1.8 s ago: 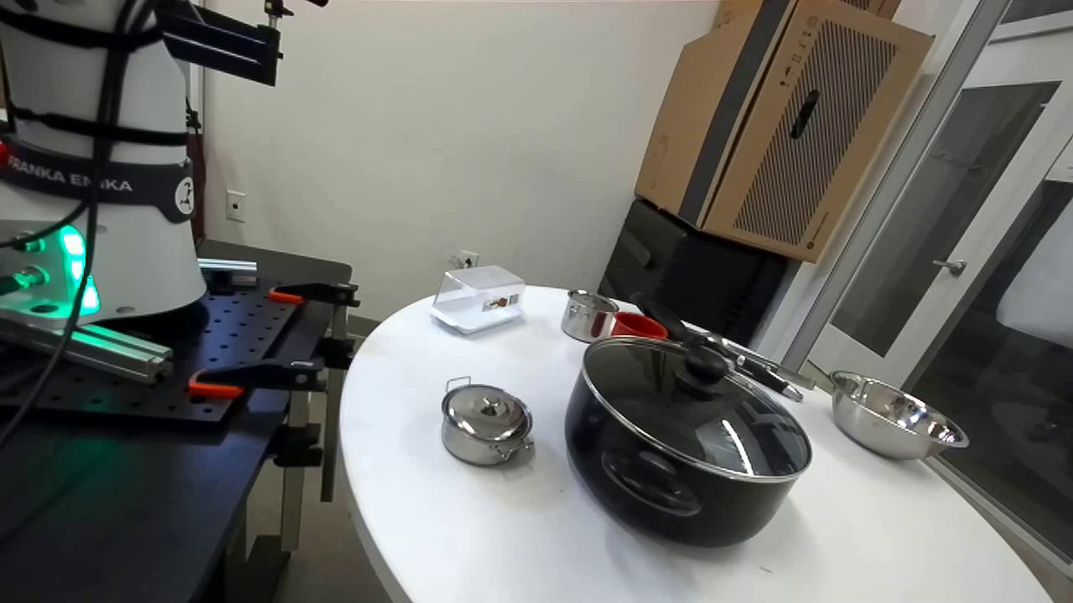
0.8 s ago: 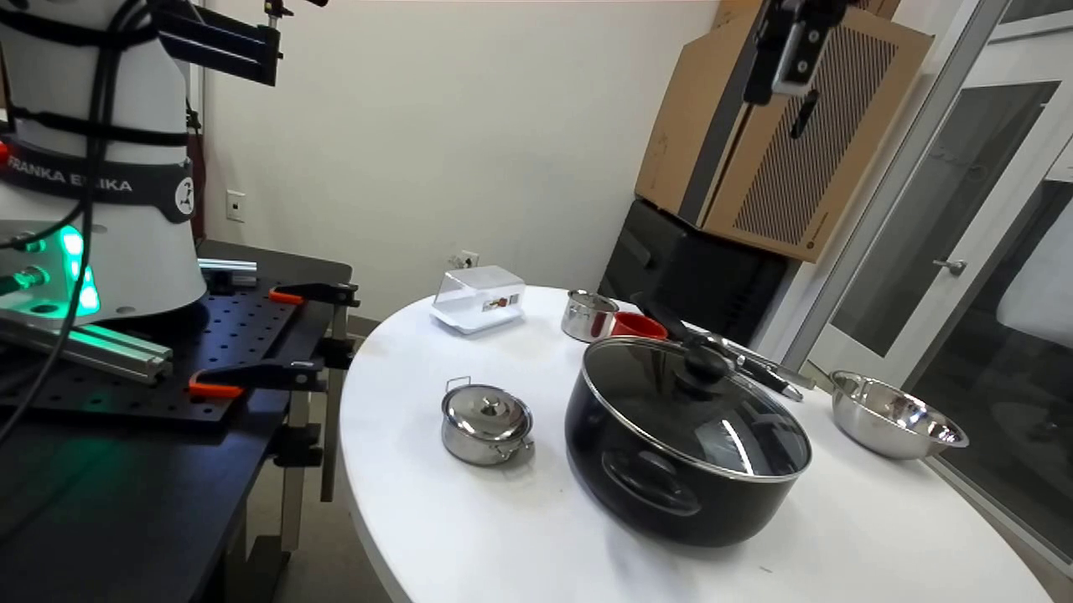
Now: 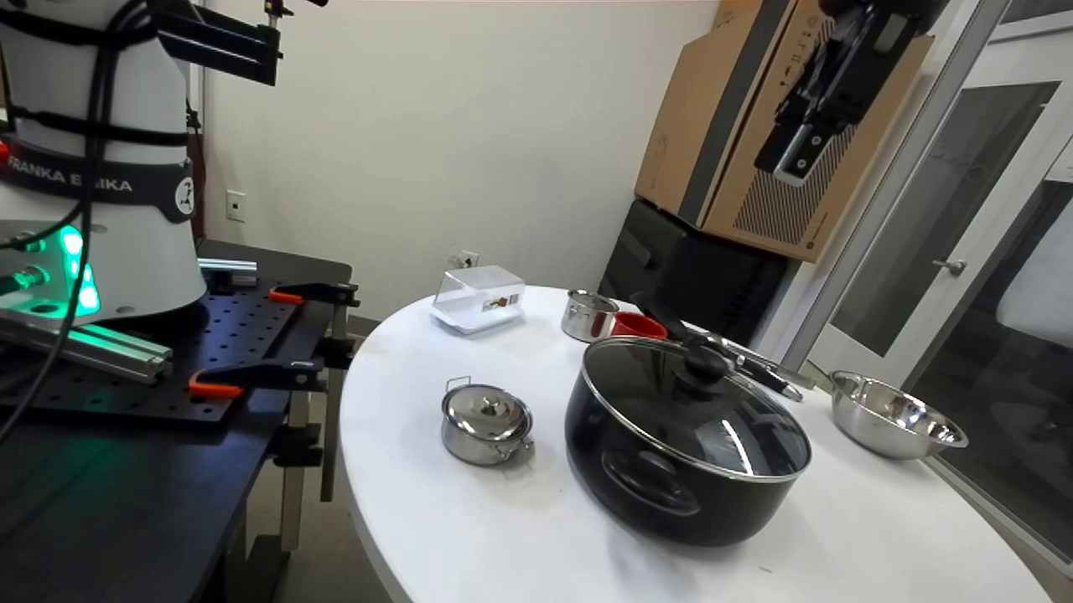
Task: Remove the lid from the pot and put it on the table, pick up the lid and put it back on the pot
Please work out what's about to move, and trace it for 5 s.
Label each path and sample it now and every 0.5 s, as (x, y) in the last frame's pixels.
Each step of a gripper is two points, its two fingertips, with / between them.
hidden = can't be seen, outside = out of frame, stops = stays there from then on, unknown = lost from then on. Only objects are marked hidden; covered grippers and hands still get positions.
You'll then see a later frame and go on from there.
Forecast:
glass lid with black knob: (696, 404) (696, 404) (696, 404) (696, 404) (696, 404) (697, 405) (697, 404) (710, 379) (687, 327) (625, 276) (558, 264)
gripper: (786, 185)/(763, 176) (758, 236)/(734, 217) (726, 313)/(703, 284) (719, 359)/(694, 326) (721, 379)/(696, 343) (717, 379)/(694, 346) (708, 374)/(695, 356) (711, 366)/(699, 347) (733, 279)/(717, 265) (637, 250)/(623, 237) (571, 241)/(558, 227)

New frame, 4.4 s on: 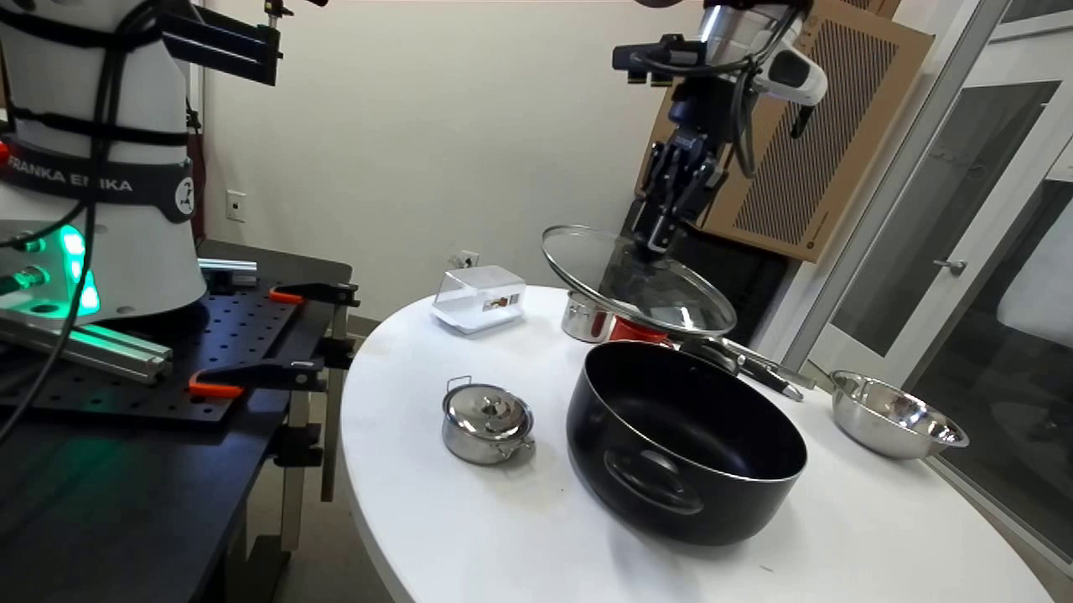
glass lid with black knob: (639, 278) (572, 267) (523, 264) (506, 277) (512, 299) (523, 314) (541, 326) (552, 344) (558, 365) (549, 371) (548, 372)
large black pot: (686, 442) (686, 442) (686, 442) (686, 442) (688, 443) (697, 448) (713, 457) (730, 467) (744, 477) stops
gripper: (657, 252)/(643, 238) (581, 243)/(568, 229) (540, 241)/(528, 226) (527, 261)/(517, 245) (536, 288)/(527, 270) (549, 300)/(540, 282) (566, 310)/(557, 294) (595, 329)/(587, 313) (608, 328)/(600, 313) (607, 330)/(598, 313) (616, 329)/(601, 300)

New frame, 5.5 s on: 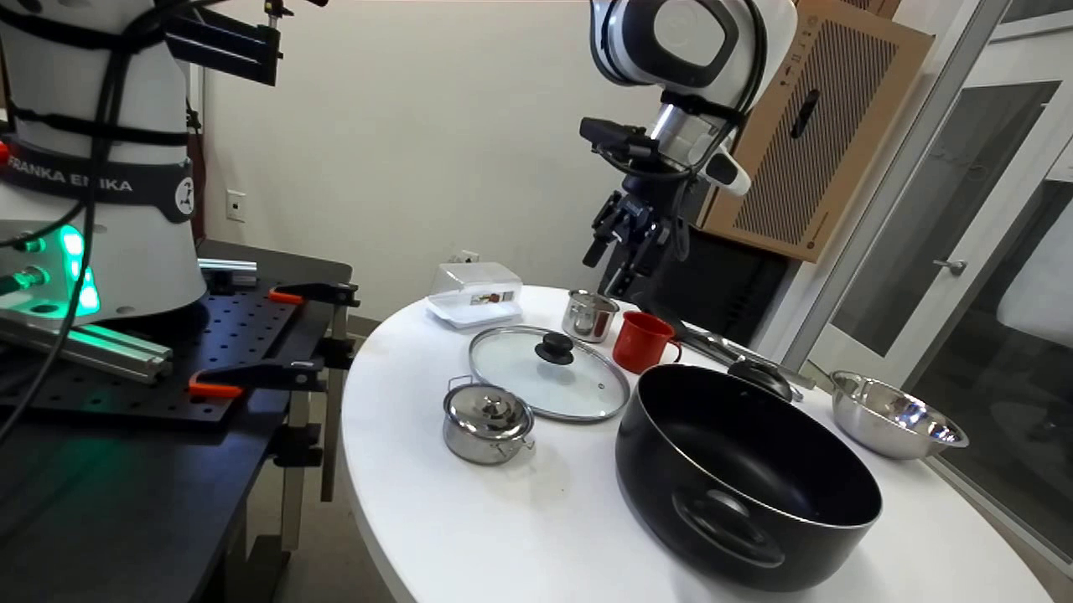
glass lid with black knob: (548, 372) (548, 372) (548, 372) (548, 372) (548, 372) (548, 372) (548, 372) (548, 372) (548, 370) (557, 359) (584, 329)
gripper: (610, 298)/(588, 269) (605, 295)/(581, 266) (603, 296)/(578, 267) (589, 315)/(556, 288) (582, 340)/(545, 316) (584, 350)/(546, 326) (579, 354)/(545, 332) (575, 356)/(544, 335) (564, 357)/(545, 343) (566, 349)/(546, 336) (603, 306)/(581, 294)

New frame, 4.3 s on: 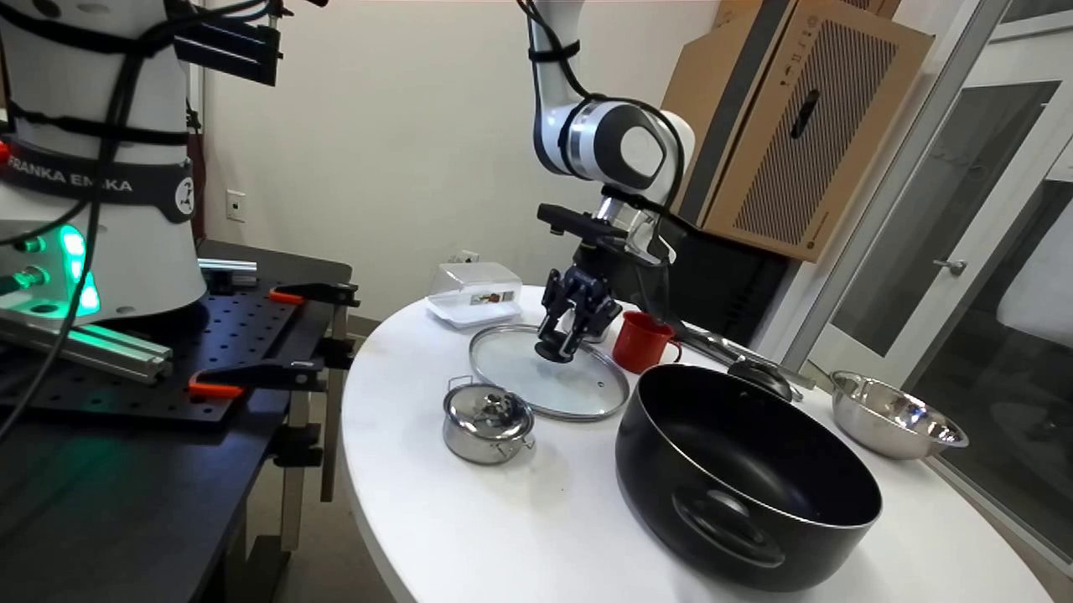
glass lid with black knob: (548, 368) (575, 339) (601, 310) (644, 314) (698, 340) (738, 378) (762, 402) (773, 415) (773, 435) stops
gripper: (564, 356)/(545, 342) (590, 320)/(568, 308) (617, 288)/(594, 276) (649, 278)/(625, 267) (709, 298)/(681, 284) (740, 357)/(714, 337) (770, 374)/(745, 354) (777, 387)/(754, 367) (775, 411)/(753, 390) (786, 410)/(757, 383) (800, 398)/(756, 361)

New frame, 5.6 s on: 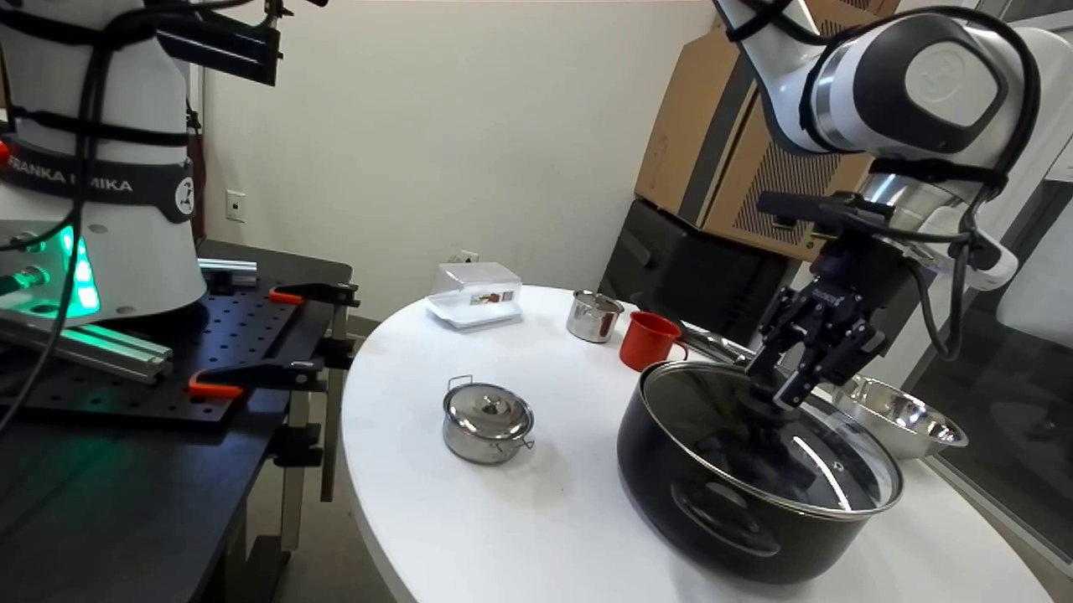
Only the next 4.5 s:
glass lid with black knob: (771, 434) (769, 432) (765, 430) (755, 425) (743, 420) stops
large black pot: (748, 472) (748, 470) (744, 467) (739, 462) (730, 458) stops
gripper: (779, 408)/(751, 382) (777, 407)/(755, 387) (772, 405)/(751, 384) (767, 402)/(747, 380) (748, 395)/(730, 374) (745, 394)/(728, 373) (746, 394)/(729, 373) (747, 396)/(730, 375) (768, 390)/(736, 355) (734, 309)/(695, 279)

